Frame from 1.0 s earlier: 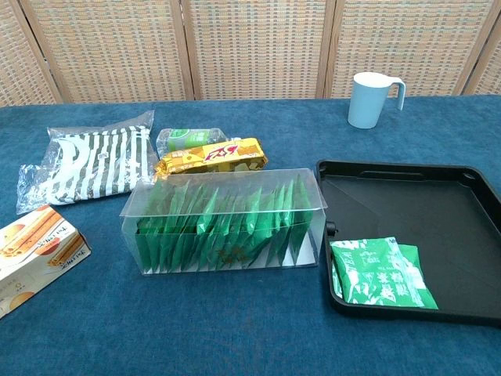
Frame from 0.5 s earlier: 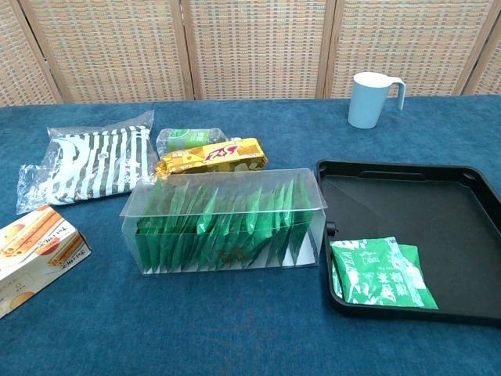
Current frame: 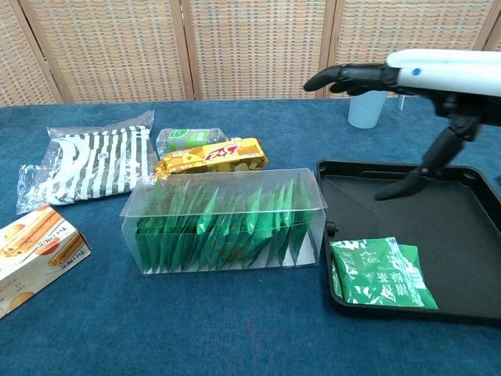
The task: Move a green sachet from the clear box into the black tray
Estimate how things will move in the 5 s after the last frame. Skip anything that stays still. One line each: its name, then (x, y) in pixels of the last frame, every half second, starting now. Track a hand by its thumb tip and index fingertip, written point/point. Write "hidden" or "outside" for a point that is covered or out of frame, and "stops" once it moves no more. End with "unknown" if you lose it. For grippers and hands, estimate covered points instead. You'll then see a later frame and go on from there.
clear plastic box with hinged lid: (225, 222) (225, 222) (225, 222) (220, 215) (219, 203) stops
five-fingered robot hand: (376, 197)/(305, 88) (276, 214)/(218, 126) (262, 225)/(215, 158) (251, 184)/(222, 152) (234, 138)/(214, 114) (222, 125)/(207, 106) (227, 134)/(186, 51) (234, 161)/(182, 107) (240, 192)/(197, 155) (242, 206)/(210, 184) (244, 211)/(218, 195)

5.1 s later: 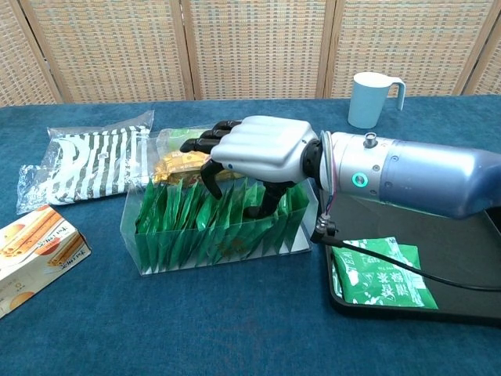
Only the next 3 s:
small bunch of green sachets: (224, 222) (227, 222) (228, 214) (230, 178) (293, 129) (394, 145) (434, 177)
five-fingered robot hand: (244, 212)/(219, 197) (246, 209)/(231, 201) (243, 198)/(236, 193) (244, 156)/(240, 152) (318, 100)/(314, 95) (429, 117)/(424, 112) (472, 155)/(463, 150)

